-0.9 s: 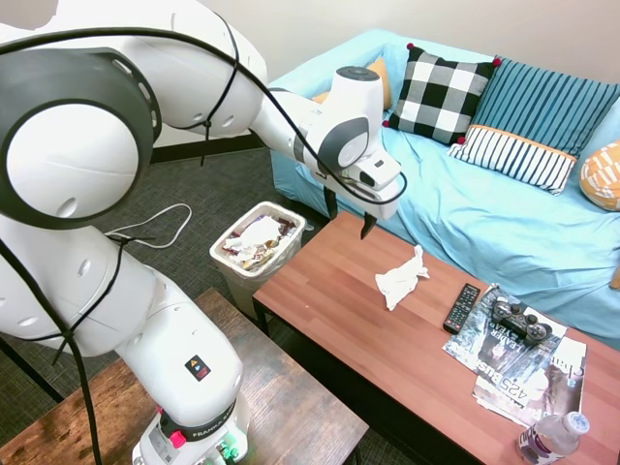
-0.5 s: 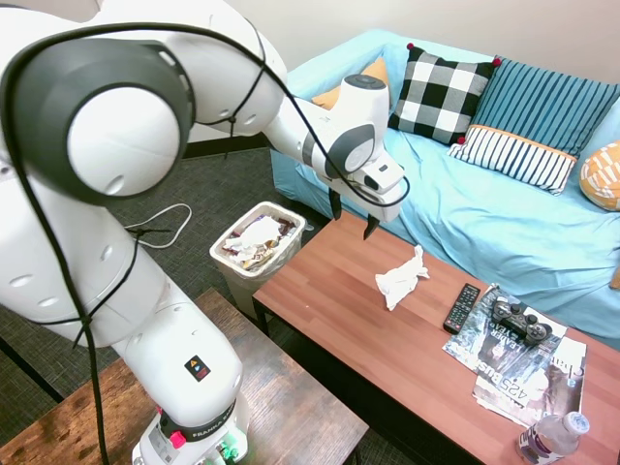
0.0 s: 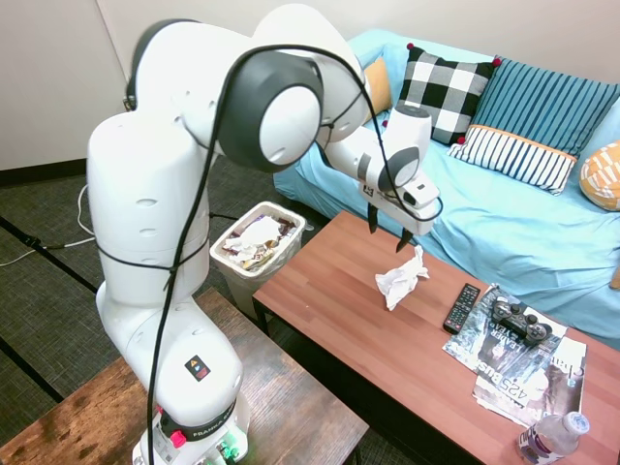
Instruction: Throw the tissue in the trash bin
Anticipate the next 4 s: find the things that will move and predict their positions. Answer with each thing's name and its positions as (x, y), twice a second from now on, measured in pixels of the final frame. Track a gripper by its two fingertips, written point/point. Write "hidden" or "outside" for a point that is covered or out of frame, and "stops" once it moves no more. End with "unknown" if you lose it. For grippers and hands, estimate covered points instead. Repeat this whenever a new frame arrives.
crumpled white tissue: (401, 279) (401, 279) (401, 279) (399, 279) (397, 281) (384, 255) (317, 209) (254, 211) (243, 223)
gripper: (398, 247)/(375, 230) (416, 270)/(396, 252) (418, 276)/(398, 259) (413, 279)/(397, 264) (409, 281)/(401, 272) (402, 252)/(400, 250) (328, 190)/(328, 190) (257, 197)/(257, 197) (246, 210)/(246, 210)

